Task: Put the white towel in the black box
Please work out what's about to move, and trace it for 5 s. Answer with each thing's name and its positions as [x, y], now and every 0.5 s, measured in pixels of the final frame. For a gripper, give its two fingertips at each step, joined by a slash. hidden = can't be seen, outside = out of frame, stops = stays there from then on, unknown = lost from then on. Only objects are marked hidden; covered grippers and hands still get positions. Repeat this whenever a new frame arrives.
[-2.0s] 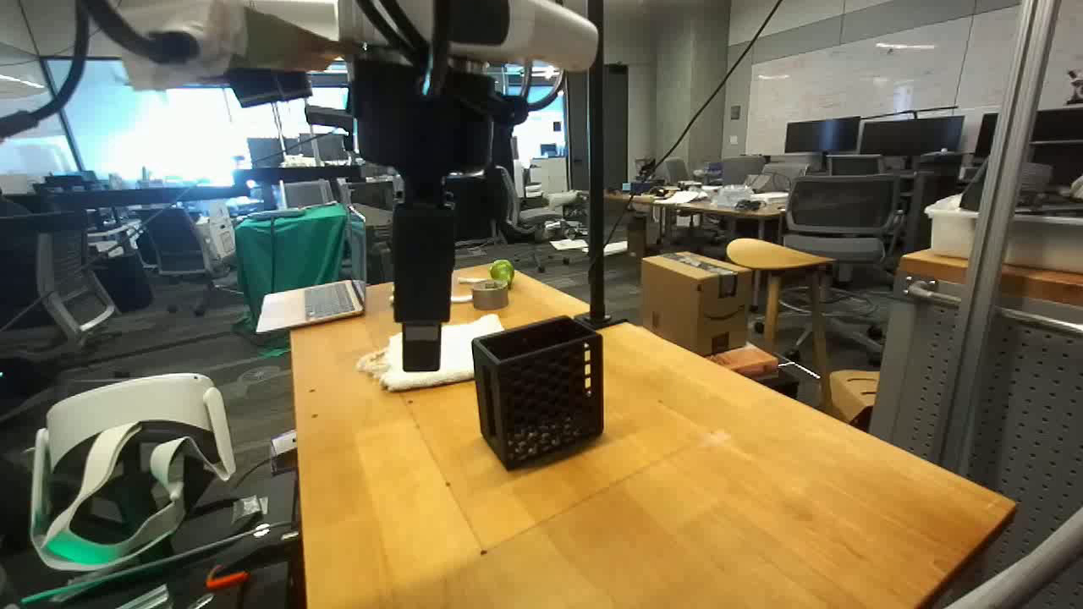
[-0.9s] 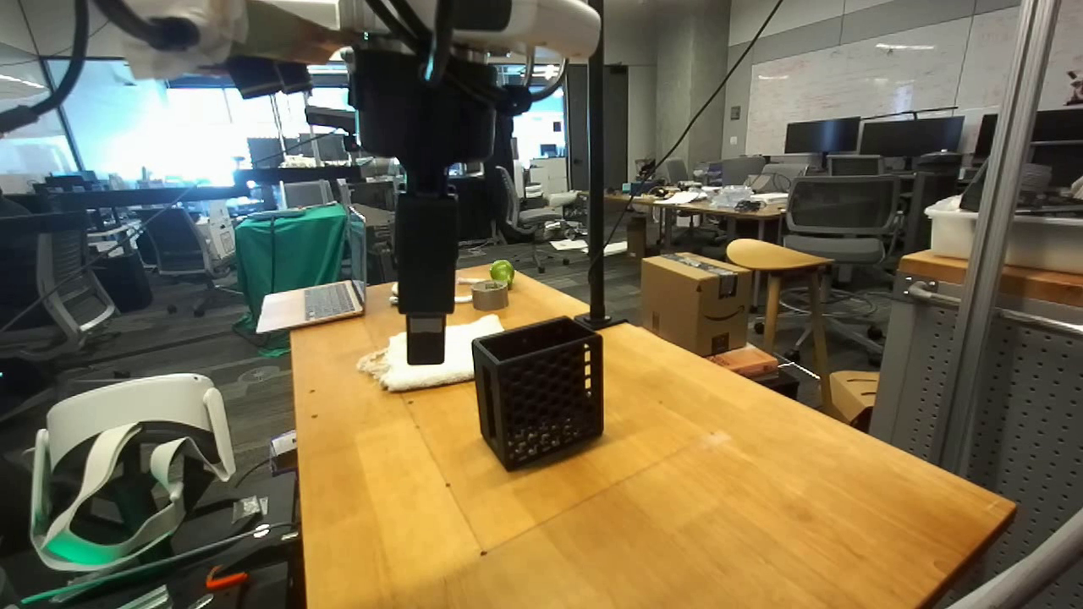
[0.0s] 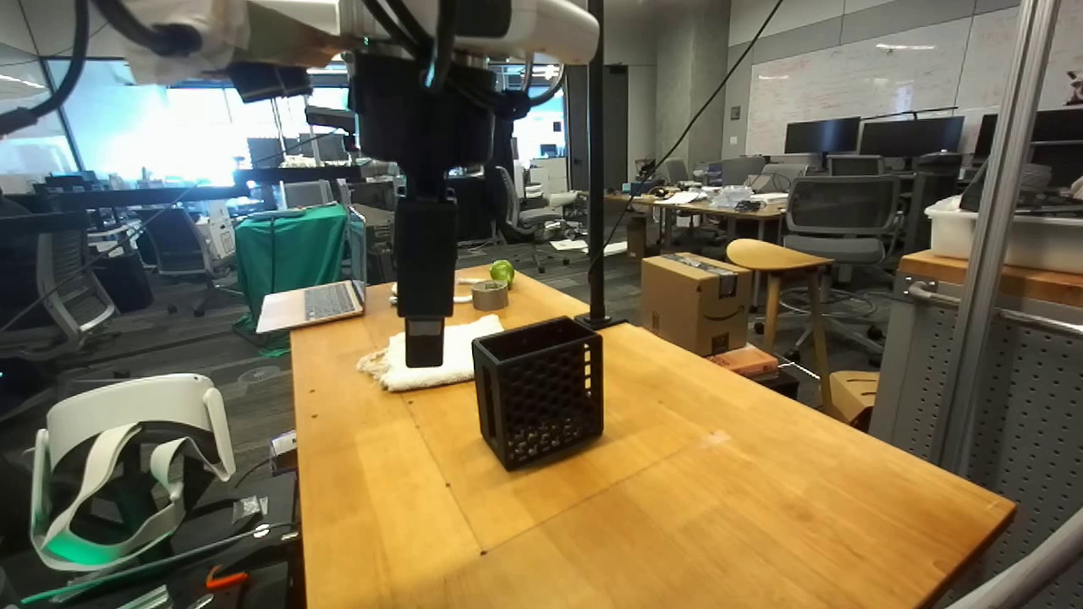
gripper: [424, 367]/[424, 307] [435, 298]/[403, 275] [444, 268]/[393, 264] [451, 276]/[389, 278] [450, 279]/[387, 281] [472, 283]/[413, 293] [471, 286]/[423, 299] [455, 304]/[411, 313] [460, 323]/[414, 329] [458, 340]/[413, 346] [468, 346]/[425, 355]

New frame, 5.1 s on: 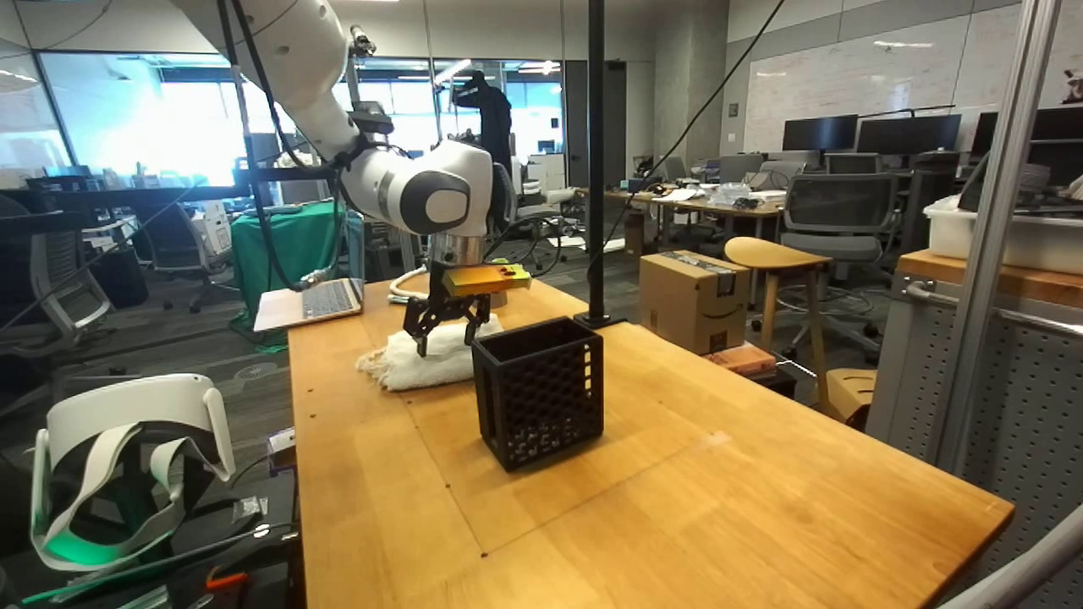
white towel: [435, 354] [449, 347] [463, 340] [475, 332] [473, 306] [471, 281] [477, 284] [488, 302] [498, 319] [498, 331] [487, 330]
gripper: [467, 346]/[424, 355] [469, 351]/[427, 362] [466, 355]/[447, 360] [490, 324]/[483, 327] [499, 280]/[491, 283] [487, 247]/[479, 252] [485, 273]/[474, 278] [511, 262]/[500, 267] [512, 302]/[501, 306] [503, 332]/[492, 334] [491, 315]/[480, 318]

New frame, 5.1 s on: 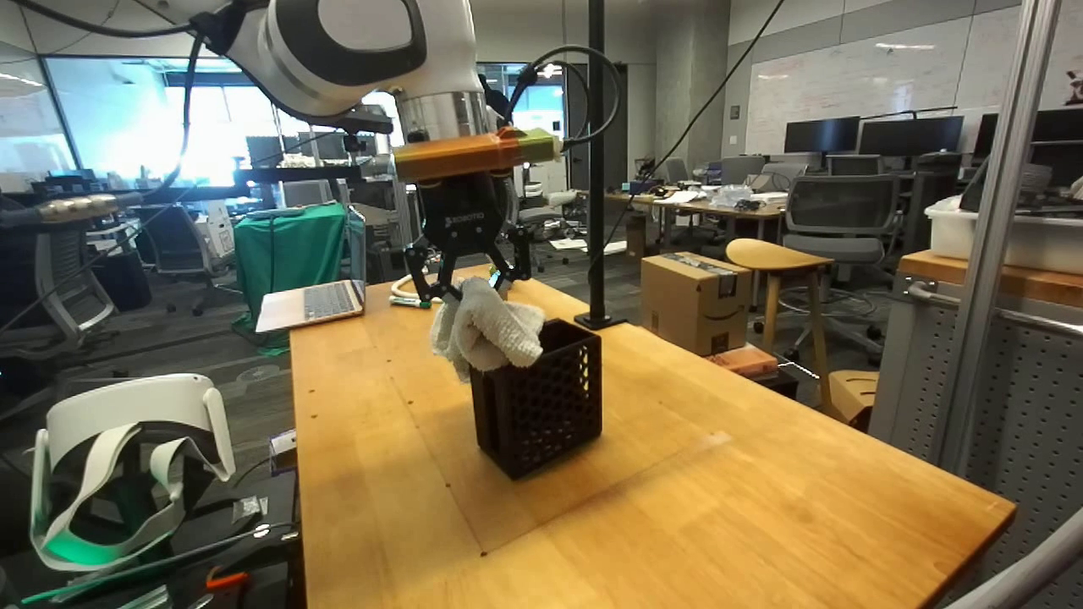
white towel: [486, 330] [500, 349] [517, 351] [519, 345] [512, 338] [509, 340] [505, 345] [530, 354] stops
black perforated box: [536, 398] [540, 402] [552, 402] [553, 395] [548, 390] [544, 393] [539, 398] [555, 409] stops
gripper: [489, 319]/[478, 322] [500, 349]/[488, 351] [530, 357]/[518, 359] [522, 369]/[511, 370] [510, 367]/[500, 368] [515, 362]/[506, 363] [523, 330]/[470, 339] [522, 273]/[445, 294] [517, 266]/[466, 285] [486, 307]/[479, 309] [484, 346]/[477, 348]

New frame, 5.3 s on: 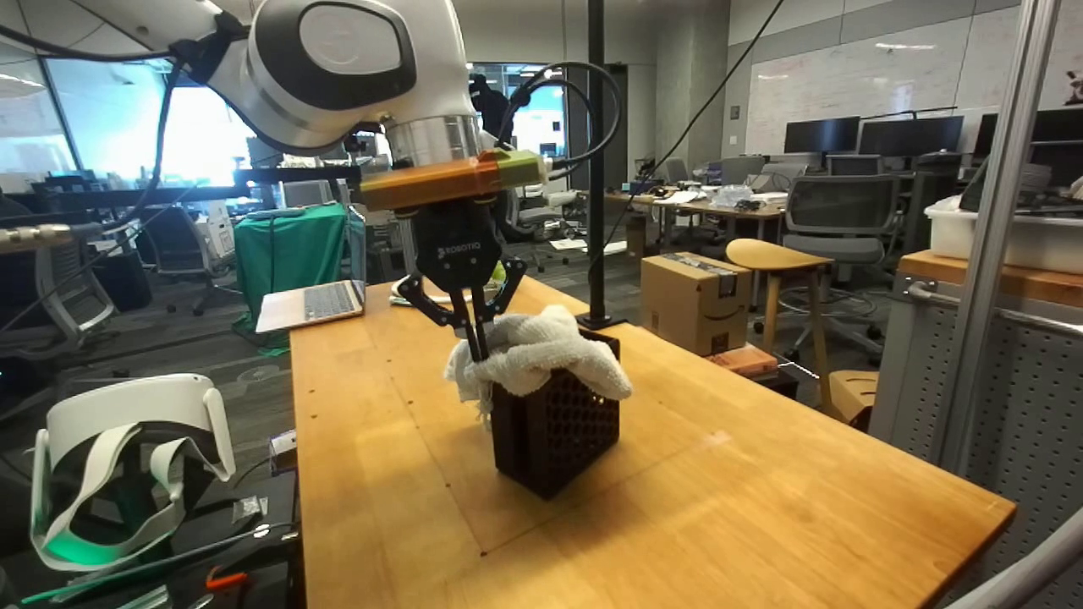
white towel: [531, 355] [535, 353] [537, 352] [540, 352] [537, 350] [521, 344] [519, 340] [529, 340] [555, 319] [565, 313] [572, 310]
black perforated box: [555, 409] [555, 409] [555, 409] [555, 408] [553, 406] [546, 400] [545, 399] [542, 391] [546, 367] [554, 361] [563, 357]
gripper: [485, 358]/[480, 360] [508, 345]/[502, 348] [539, 321]/[534, 324] [561, 338]/[556, 341] [550, 367]/[544, 369] [532, 377]/[526, 378] [531, 379]/[525, 380] [529, 373]/[524, 373] [537, 336]/[532, 336] [560, 290]/[556, 290] [589, 259]/[577, 261]

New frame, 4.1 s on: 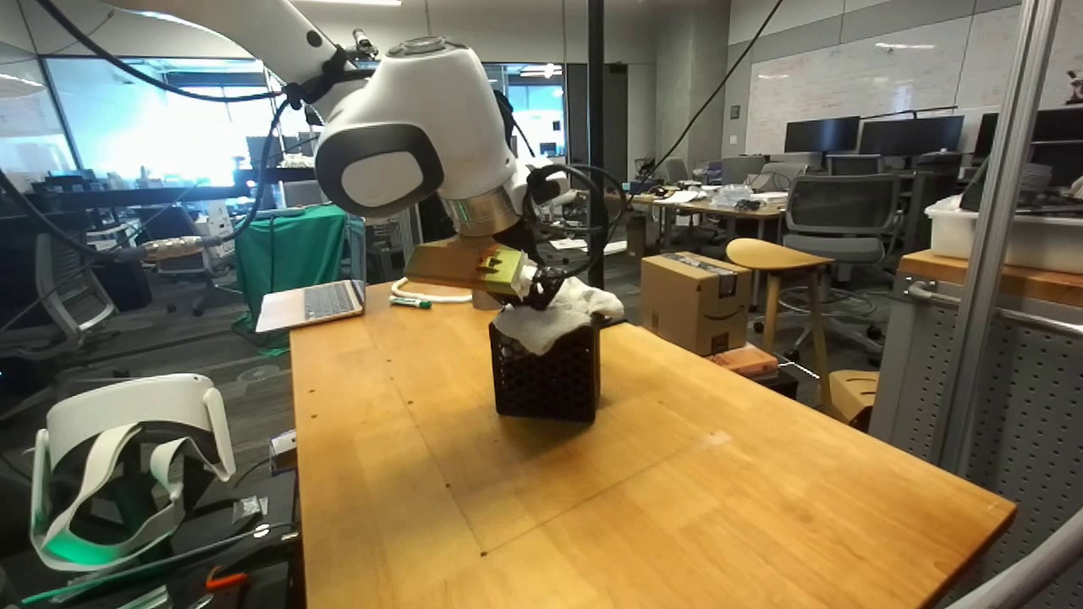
white towel: [558, 316] [566, 313] [572, 310] [572, 310] [572, 310] [572, 310] [569, 310] [565, 305] [557, 288] [534, 286] [511, 298]
gripper: [538, 328]/[533, 327] [564, 288]/[560, 288] [591, 250]/[574, 254] [600, 228]/[557, 239] [623, 261]/[572, 268] [624, 286]/[575, 289] [612, 300]/[591, 301] [599, 286]/[593, 286] [585, 261]/[579, 263] [564, 250]/[557, 252] [534, 269]/[528, 271]

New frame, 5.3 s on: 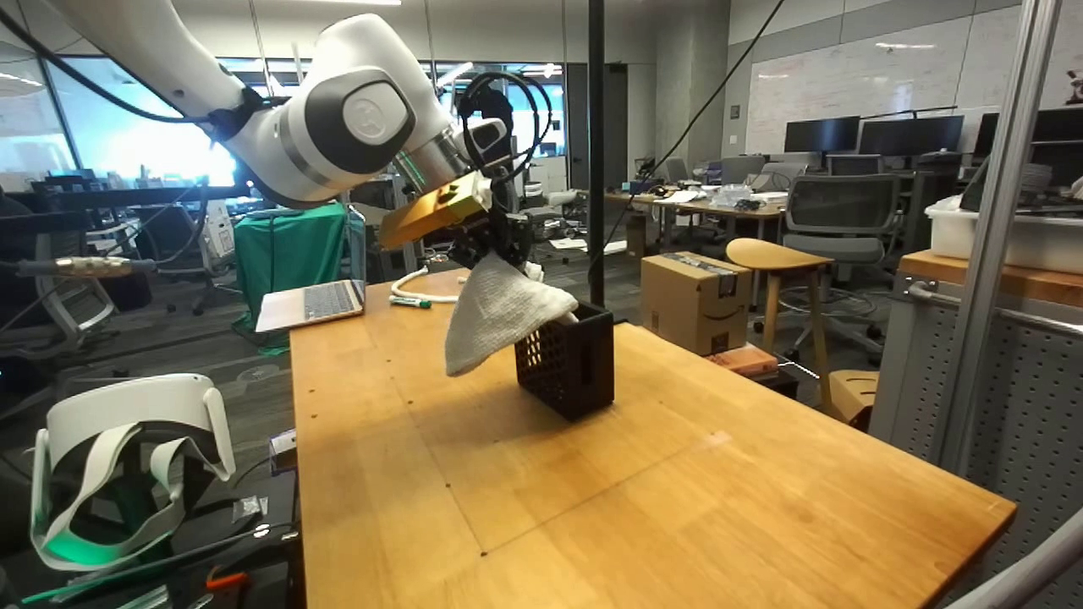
white towel: [504, 311] [513, 312] [522, 313] [522, 313] [518, 314] [518, 315] [523, 313] [529, 313] stops
gripper: [525, 285]/[519, 287] [538, 293]/[530, 295] [561, 293]/[554, 295] [564, 313]/[557, 314] [552, 315]/[544, 315] [552, 329]/[545, 328] [551, 353]/[545, 350] [564, 358]/[541, 348] [583, 321]/[535, 317] [585, 269]/[530, 277] [549, 251]/[497, 267]

